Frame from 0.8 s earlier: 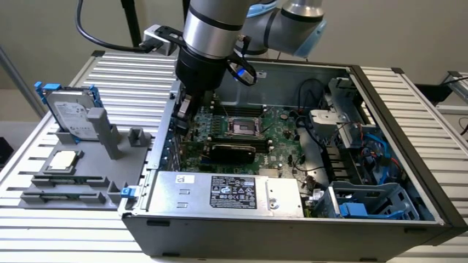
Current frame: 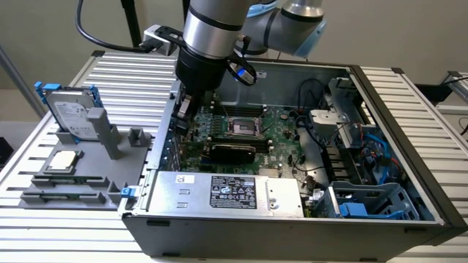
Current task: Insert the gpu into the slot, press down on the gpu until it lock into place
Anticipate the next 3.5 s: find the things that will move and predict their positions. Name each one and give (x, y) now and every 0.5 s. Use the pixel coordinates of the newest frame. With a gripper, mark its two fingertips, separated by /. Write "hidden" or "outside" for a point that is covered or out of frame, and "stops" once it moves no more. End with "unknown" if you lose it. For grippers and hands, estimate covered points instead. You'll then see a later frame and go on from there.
gripper: (182, 132)/(182, 132) (182, 130)/(182, 130) (183, 127)/(183, 127) (186, 127)/(186, 127) (192, 128)/(192, 128) (198, 129)/(198, 129) (204, 129)/(204, 129) (208, 129)/(208, 129)

